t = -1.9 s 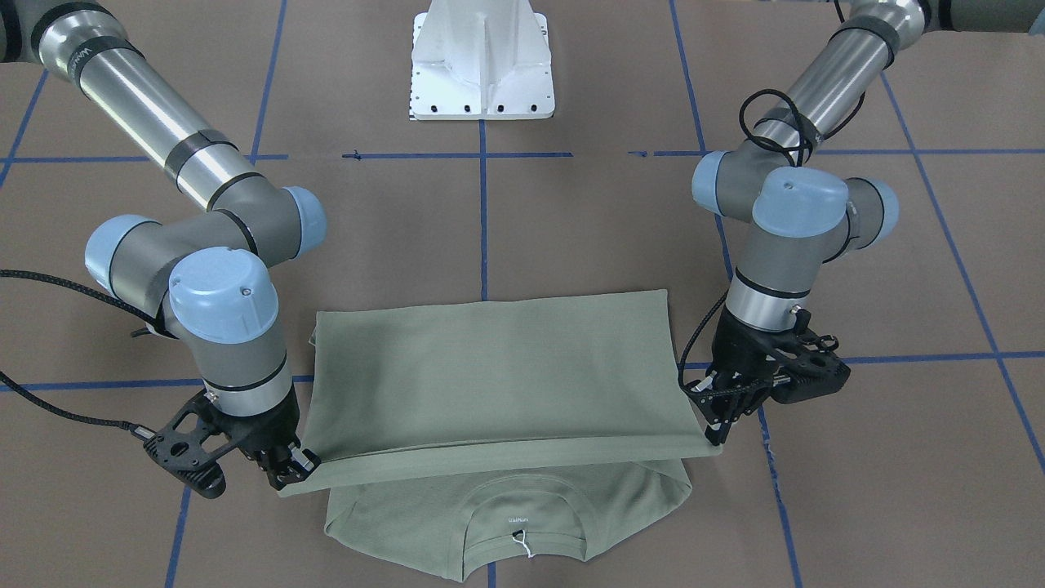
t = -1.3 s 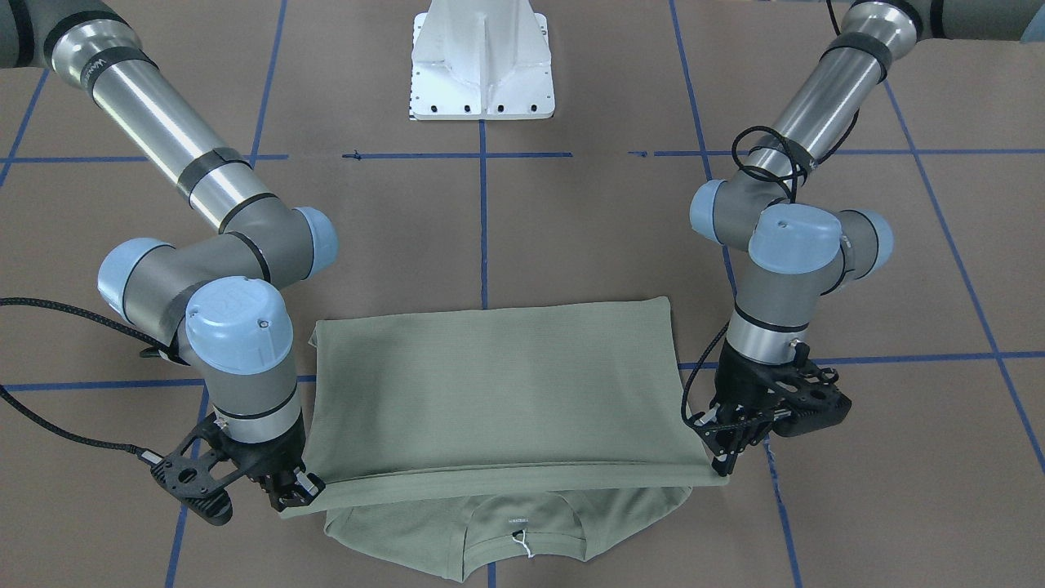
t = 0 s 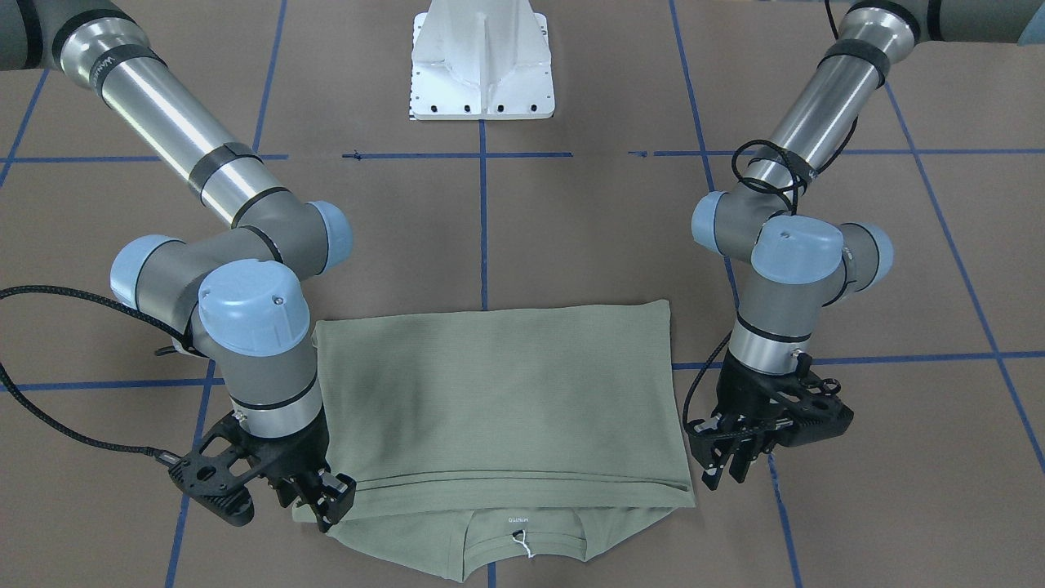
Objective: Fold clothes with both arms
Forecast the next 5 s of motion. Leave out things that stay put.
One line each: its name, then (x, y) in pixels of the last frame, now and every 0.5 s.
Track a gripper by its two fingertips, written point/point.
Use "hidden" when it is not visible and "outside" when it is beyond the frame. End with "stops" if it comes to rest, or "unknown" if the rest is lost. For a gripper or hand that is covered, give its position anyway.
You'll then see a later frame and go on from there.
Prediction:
green T-shirt: (495, 430) (495, 430) (495, 430) (495, 430) (495, 430) (495, 430) (495, 430) (468, 387) (424, 317) (407, 292) (406, 290)
robot's left gripper: (734, 479)/(709, 485) (737, 478)/(711, 483) (730, 462)/(704, 466) (732, 462)/(705, 465) (733, 461)/(706, 465) (734, 461)/(707, 465) (734, 461)/(707, 465) (723, 454)/(696, 457) (678, 390)/(653, 389) (627, 339)/(602, 337) (618, 287)/(591, 289)
robot's right gripper: (324, 524)/(288, 502) (321, 421)/(290, 401) (318, 335)/(295, 314) (333, 324)/(313, 304) (329, 338)/(310, 318) (333, 347)/(314, 327) (328, 340)/(324, 337) (324, 281)/(323, 280) (326, 156)/(325, 155) (338, 110)/(323, 101) (335, 131)/(298, 103)

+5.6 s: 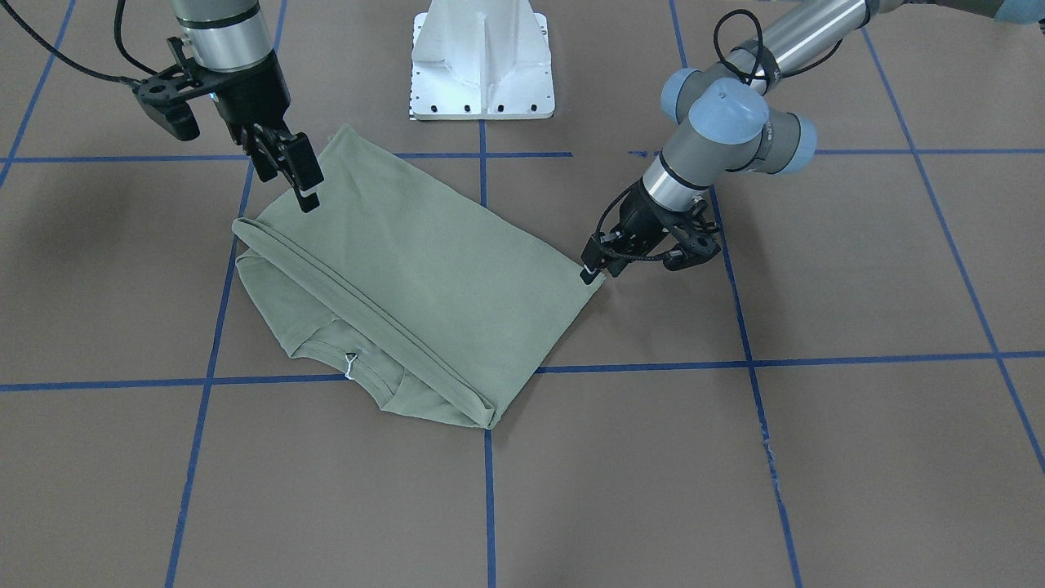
green T-shirt: (405, 289) (405, 289) (420, 297) (465, 322) (490, 345) (504, 368) (513, 381) stops
robot's left gripper: (609, 275)/(584, 281) (602, 271)/(579, 277) (599, 280)/(593, 282) (651, 343)/(651, 343) (668, 470)/(667, 470) (654, 510)/(648, 511) (671, 421)/(641, 421) (690, 400)/(661, 400) (709, 397)/(681, 399) (717, 395)/(689, 397) (717, 395)/(689, 396)
robot's right gripper: (311, 209)/(273, 181) (311, 230)/(271, 201) (311, 231)/(271, 202) (310, 232)/(271, 202) (324, 231)/(283, 202) (352, 231)/(309, 205) (397, 219)/(341, 210) (414, 210)/(361, 226) (440, 210)/(399, 228) (444, 209)/(410, 225) (429, 219)/(429, 219)

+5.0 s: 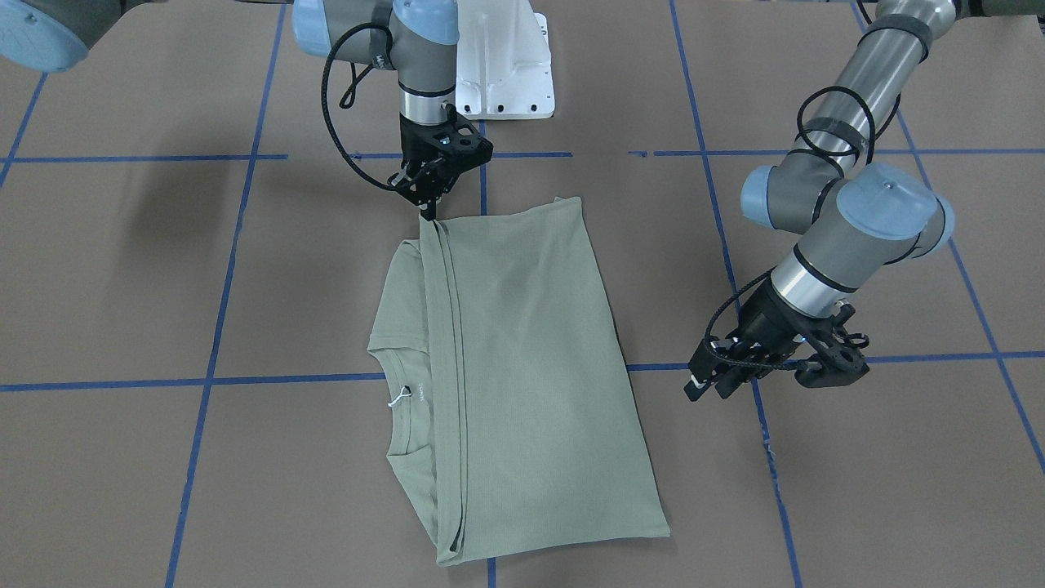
robot's left gripper: (717, 394)/(689, 396) (714, 392)/(685, 395) (707, 390)/(678, 392) (697, 384)/(669, 386) stops
robot's right gripper: (429, 219)/(429, 219) (425, 216)/(424, 217) (376, 220)/(375, 221) (377, 214)/(372, 216) (394, 213)/(358, 216) (404, 229)/(372, 220) (409, 248)/(375, 231) (410, 254)/(373, 233) (410, 253)/(376, 234) (405, 251)/(381, 238) (400, 244)/(396, 242)

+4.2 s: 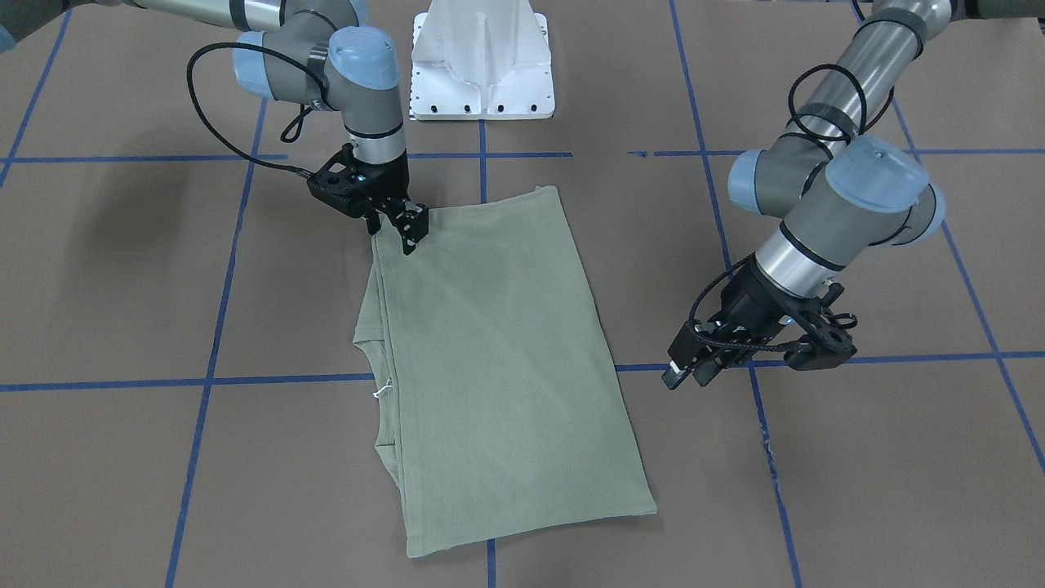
green T-shirt: (498, 371) (499, 370) (499, 369) (496, 363) (490, 349) (485, 339) stops
robot's left gripper: (696, 383)/(667, 385) (696, 382)/(667, 385) (697, 381)/(669, 384) (673, 354)/(647, 357) (615, 269)/(590, 271) (580, 216)/(555, 217) (556, 182)/(533, 185) (573, 177)/(545, 184) (577, 174)/(550, 182) (571, 166)/(546, 174) (566, 167)/(544, 174)
robot's right gripper: (409, 253)/(376, 234) (398, 247)/(391, 243) (403, 242)/(400, 240) (411, 225)/(408, 223) (410, 201)/(407, 200) (406, 192)/(403, 191) stops

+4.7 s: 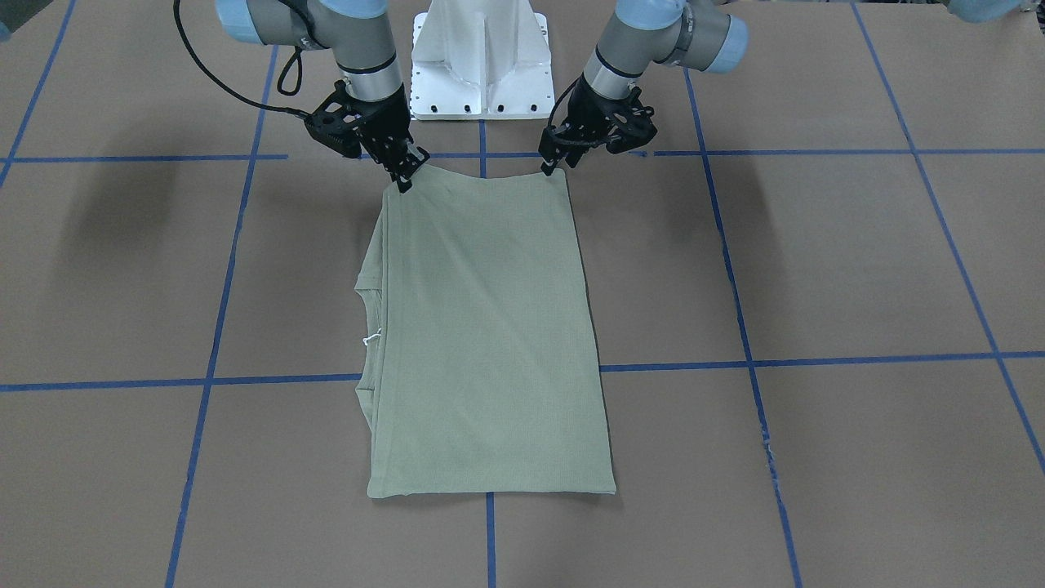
green T-shirt: (485, 338) (485, 338) (485, 338) (485, 338) (478, 307) (470, 275) (471, 299) (472, 324) (473, 349) (474, 355) (475, 360)
robot's left gripper: (567, 166)/(544, 173) (566, 168)/(544, 175) (563, 172)/(548, 177) (555, 174)/(553, 175) (547, 137)/(545, 137) (539, 108)/(537, 108) (563, 186)/(561, 186) (576, 272)/(574, 272) (576, 338)/(574, 339) (629, 429)/(609, 434) (663, 434)/(630, 437)
robot's right gripper: (406, 191)/(403, 189) (406, 191)/(403, 189) (405, 191)/(402, 189) (405, 191)/(402, 189) (407, 169)/(404, 167) (400, 137)/(397, 136) (386, 208)/(384, 206) (389, 300)/(387, 297) (395, 366)/(393, 363) (367, 460)/(328, 437) (314, 484)/(255, 456)

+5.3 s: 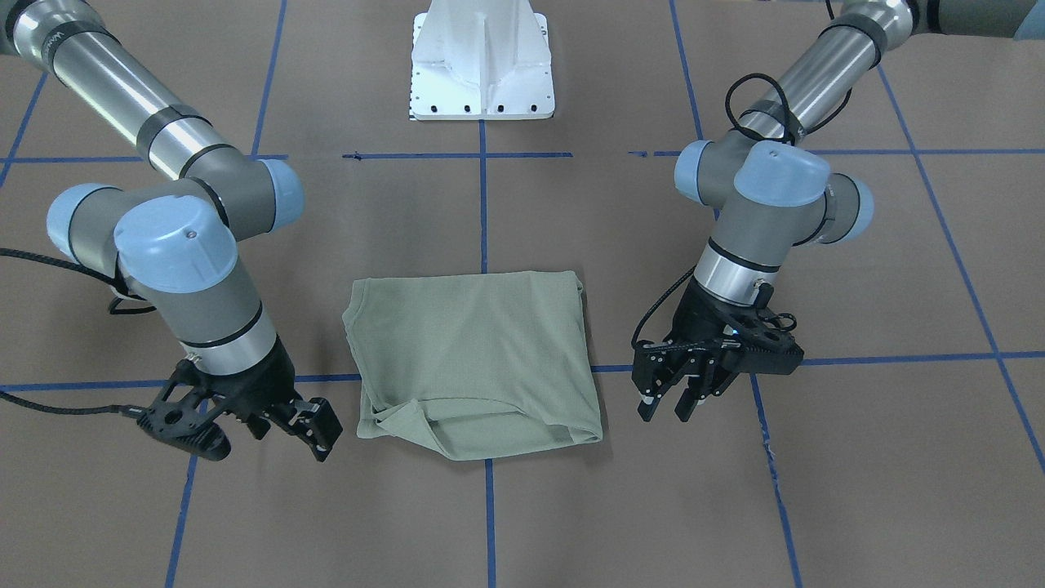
robot's left gripper: (679, 419)/(644, 419) (716, 409)/(681, 406) (722, 403)/(685, 399) (722, 401)/(684, 396) (723, 398)/(685, 393) (758, 388)/(721, 382) (865, 335)/(824, 323) (972, 286)/(924, 271) outside/(990, 231) outside/(1011, 206) outside/(1026, 207)
robot's right gripper: (324, 456)/(265, 434) (416, 378)/(393, 372) (426, 365)/(426, 365) (403, 426)/(403, 426) (325, 509)/(325, 509) (187, 512)/(187, 512) outside outside outside outside outside

